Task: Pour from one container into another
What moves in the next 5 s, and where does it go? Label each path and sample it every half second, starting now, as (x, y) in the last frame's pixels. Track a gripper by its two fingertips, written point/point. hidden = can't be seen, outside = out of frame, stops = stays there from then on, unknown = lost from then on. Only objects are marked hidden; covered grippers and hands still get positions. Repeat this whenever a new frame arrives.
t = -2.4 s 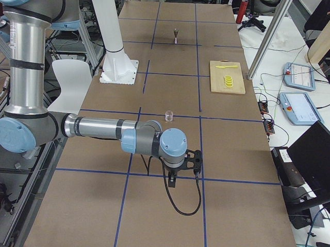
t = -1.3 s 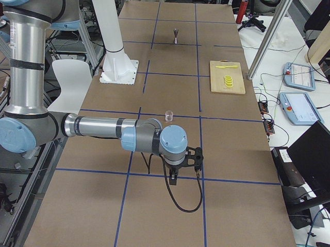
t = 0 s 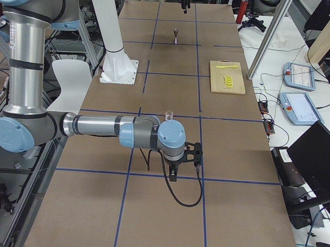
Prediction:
robot's left gripper: (186, 12)/(183, 17) (177, 18)/(174, 23) (168, 26)/(167, 32) (164, 29)/(164, 36) (159, 29)/(160, 37) (155, 34)/(156, 41) (155, 37)/(159, 42) (159, 38)/(163, 42) (162, 35)/(166, 40) stops
robot's right gripper: (175, 156)/(174, 176) (175, 156)/(174, 176) (177, 149)/(177, 169) (176, 142)/(177, 160) (173, 138)/(175, 155) (173, 131)/(174, 149) (174, 118)/(173, 134) (174, 111)/(173, 125) (173, 108)/(171, 122) (172, 104)/(170, 118) (166, 100)/(164, 114)

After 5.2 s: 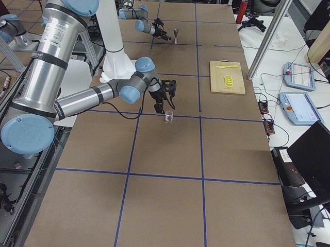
steel jigger: (176, 36) (176, 36) (176, 36) (176, 36) (176, 36) (176, 36) (178, 33) (180, 28) (182, 28) (183, 30) (183, 32)
robot's left gripper: (165, 37)/(169, 42) (169, 37)/(174, 42) (172, 36)/(176, 41) (173, 38)/(176, 42) (174, 39)/(176, 42) (175, 38)/(177, 41) (176, 38)/(177, 40) (180, 32)/(181, 34) (182, 31)/(183, 32) (184, 34)/(185, 35) (185, 36)/(186, 38)
robot's right gripper: (166, 100)/(163, 113) (164, 101)/(161, 114) (163, 100)/(159, 112) (162, 100)/(158, 112) (161, 100)/(158, 112) (161, 100)/(158, 111) (161, 99)/(158, 111) (161, 99)/(158, 111) stops

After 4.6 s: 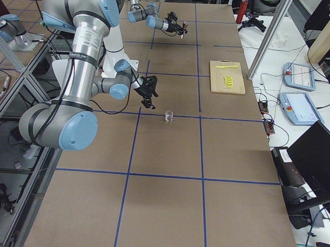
steel jigger: (184, 30) (183, 33) (183, 36) stops
robot's left gripper: (184, 34)/(185, 36) (186, 38)/(186, 39) (184, 42)/(184, 43) stops
robot's right gripper: (157, 97)/(155, 109) (159, 99)/(157, 110) (161, 102)/(159, 113) (162, 105)/(161, 115) (165, 105)/(163, 115) (165, 107)/(164, 117) (166, 110)/(165, 119) (168, 112)/(166, 121) (170, 112)/(168, 122) stops

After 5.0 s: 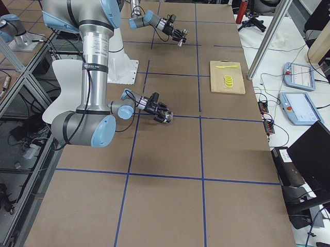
small clear glass cup: (169, 116) (170, 113) (172, 110) (174, 104) (179, 91) (185, 75) (187, 62) (186, 58) (185, 56) (185, 54) (185, 52)
steel jigger: (183, 38) (182, 38) (182, 39) (179, 42) (174, 48) (169, 52) (165, 56) (168, 58) (171, 59) (173, 60) (173, 62)
robot's left gripper: (184, 43)/(183, 45) (184, 43)/(183, 45) (184, 44)/(183, 45) (179, 49)/(179, 50) (173, 55)/(172, 56) (170, 61)/(168, 62) (166, 63)/(165, 64) (169, 65)/(167, 66) (174, 66)/(172, 67) (175, 68)/(173, 69) (174, 69)/(172, 70)
robot's right gripper: (171, 113)/(170, 122) (172, 115)/(171, 121) (174, 110)/(173, 116) (177, 103)/(177, 107) (183, 88)/(185, 92) (187, 71)/(189, 74) (187, 61)/(191, 62) (186, 57)/(190, 58) (185, 58)/(189, 58) (185, 56)/(189, 55) (184, 54)/(189, 53)

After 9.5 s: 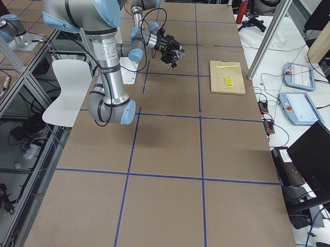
small clear glass cup: (180, 53) (180, 52) (181, 51) (181, 49) (181, 49) (182, 49) (182, 48) (182, 47) (182, 45) (182, 41) (182, 38)
robot's right gripper: (181, 56)/(184, 51) (181, 54)/(185, 49) (181, 54)/(185, 49) (182, 53)/(185, 48) (183, 52)/(186, 46) (183, 52)/(186, 46) (184, 52)/(186, 46) (184, 50)/(186, 44) (183, 49)/(186, 44) (184, 45)/(186, 41) (184, 40)/(186, 40)

